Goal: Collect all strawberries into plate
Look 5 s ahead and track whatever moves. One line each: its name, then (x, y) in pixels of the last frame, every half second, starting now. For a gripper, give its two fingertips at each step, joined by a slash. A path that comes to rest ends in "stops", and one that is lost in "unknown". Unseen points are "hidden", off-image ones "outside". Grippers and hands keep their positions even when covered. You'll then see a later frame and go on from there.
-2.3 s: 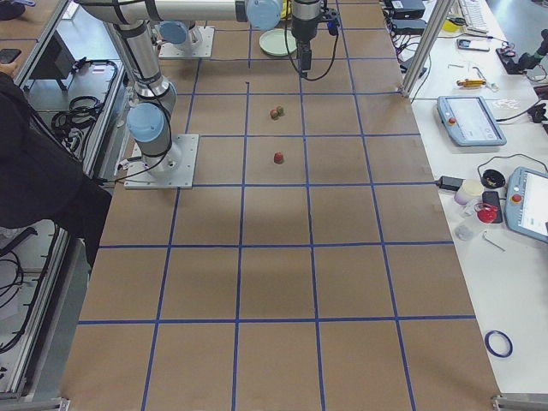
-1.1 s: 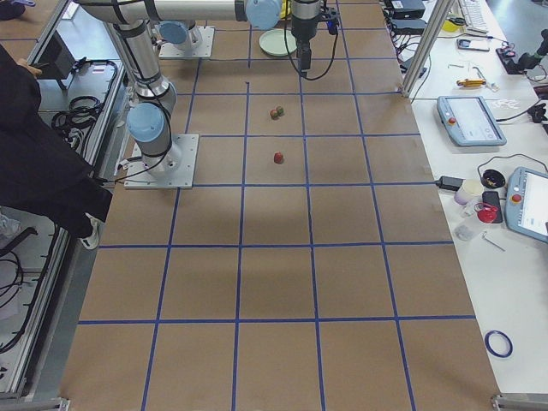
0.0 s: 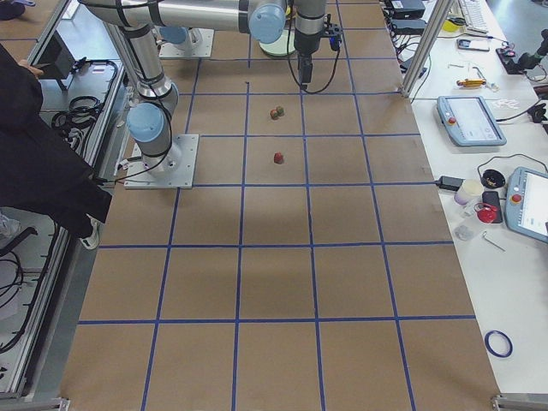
red strawberry: (278, 158) (278, 158) (278, 158) (278, 158) (278, 158) (278, 158) (278, 158) (281, 154) (286, 147) (291, 140) (294, 122)
robot's right gripper: (301, 76)/(303, 94) (295, 106)/(295, 124) (286, 129)/(285, 145) (278, 141)/(278, 157) (276, 145)/(275, 161) (275, 149)/(274, 163) (276, 152)/(275, 163) (277, 153)/(277, 163) (278, 156)/(278, 161) (288, 144)/(288, 149) (296, 115)/(296, 121)

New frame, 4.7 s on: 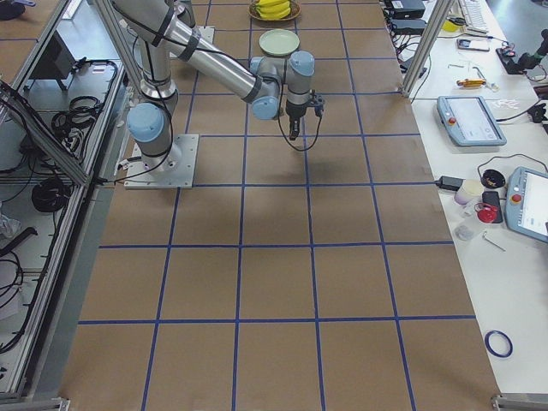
red strawberry: (293, 137) (295, 114) (297, 91) (292, 83) (285, 80) hidden hidden hidden hidden hidden hidden
robot's right gripper: (292, 134)/(293, 139) (298, 104)/(298, 110) (300, 85)/(299, 90) (288, 76)/(288, 81) (285, 78)/(284, 84) (288, 70)/(287, 84) (295, 86)/(295, 99) (284, 101)/(285, 116) (275, 98)/(279, 113) (271, 101)/(277, 115) (271, 104)/(276, 118)

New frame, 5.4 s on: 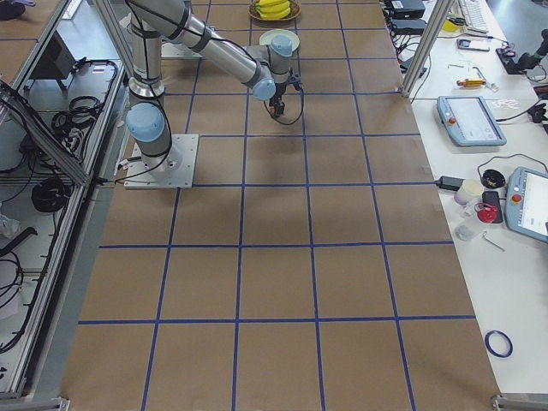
red strawberry: (274, 114) (274, 114) (276, 108) (278, 100) (282, 84) (285, 71) (286, 72) (287, 73) hidden hidden hidden
robot's right gripper: (272, 106)/(276, 117) (271, 110)/(274, 117) (273, 110)/(275, 116) (277, 99)/(279, 105) (281, 82)/(282, 88) (286, 67)/(286, 73) (286, 68)/(285, 74) (286, 67)/(285, 76) (289, 52)/(288, 67) (289, 66)/(288, 78) (284, 91)/(284, 105)

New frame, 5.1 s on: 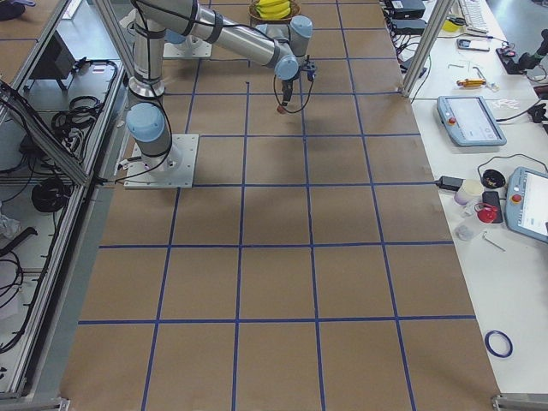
red strawberry: (281, 109) (281, 109) (281, 109) (278, 100) (274, 88) (270, 76) (266, 75) stops
robot's right gripper: (284, 94)/(284, 107) (282, 101)/(281, 114) (278, 108)/(278, 114) (283, 102)/(283, 106) (282, 81)/(282, 85) (268, 72)/(268, 77) (263, 74)/(263, 78) (263, 74)/(263, 80) (267, 66)/(266, 78) (284, 63)/(281, 77) (299, 57)/(297, 72)

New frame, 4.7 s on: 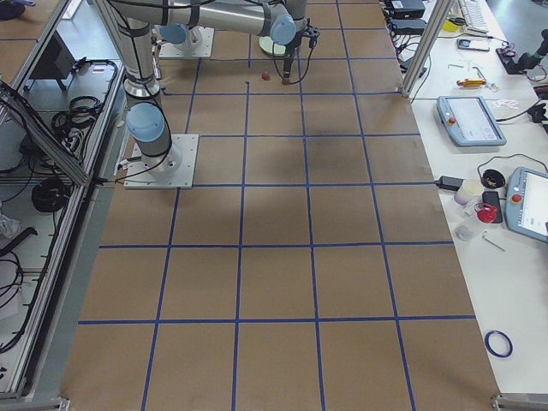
robot's left gripper: outside outside outside/(289, 2) outside/(289, 2) outside/(289, 2) outside/(289, 2) outside/(289, 8) (291, 12)/(290, 24) (292, 33)/(292, 42) (290, 48)/(291, 58) (291, 60)/(293, 71)
robot's right gripper: (290, 63)/(287, 77) (305, 55)/(302, 70) (307, 59)/(302, 75) (293, 66)/(287, 82) (302, 64)/(300, 81) stops

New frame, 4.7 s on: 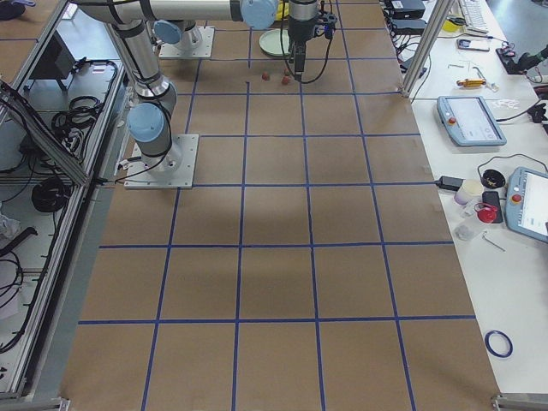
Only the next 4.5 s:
red strawberry: (287, 73) (287, 73) (287, 73) (287, 73) (286, 67) (286, 57) (284, 49) (281, 43) stops
robot's left gripper: (290, 52)/(291, 63) (291, 64)/(293, 75) (288, 65)/(289, 76) (286, 69)/(287, 77) (287, 69)/(287, 75) (288, 60)/(288, 65) (282, 43)/(282, 48) (281, 36)/(281, 41) (281, 38)/(281, 44) (293, 34)/(290, 46)

